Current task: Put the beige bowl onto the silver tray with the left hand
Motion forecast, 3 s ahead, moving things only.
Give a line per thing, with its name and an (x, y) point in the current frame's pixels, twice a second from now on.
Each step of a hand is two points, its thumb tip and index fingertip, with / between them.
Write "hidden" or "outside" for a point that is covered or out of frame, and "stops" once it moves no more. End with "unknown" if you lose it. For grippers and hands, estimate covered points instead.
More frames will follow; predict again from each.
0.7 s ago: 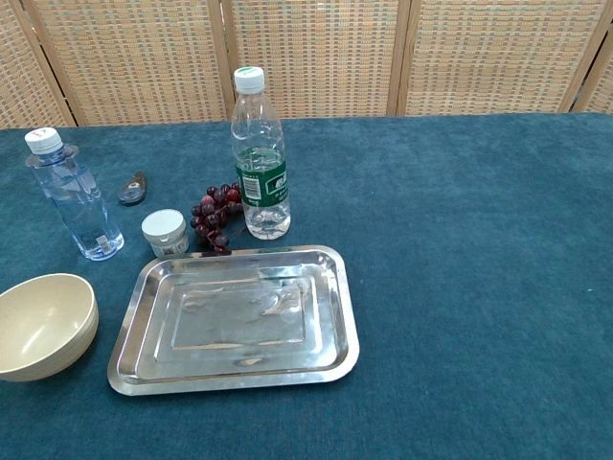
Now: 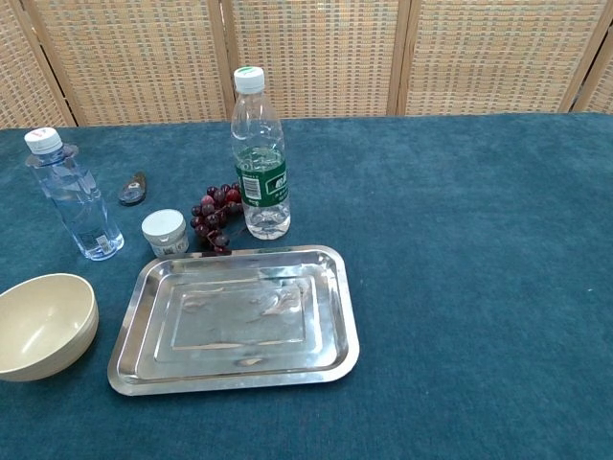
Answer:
beige bowl: (41, 327) (41, 327) (48, 321) (57, 267) (119, 258) (216, 297) (213, 301)
five-fingered robot hand: outside (0, 376)/(7, 345) (0, 367)/(6, 352) (1, 309)/(6, 295) (65, 294)/(75, 278) (170, 328)/(188, 307) (92, 289)/(153, 156)

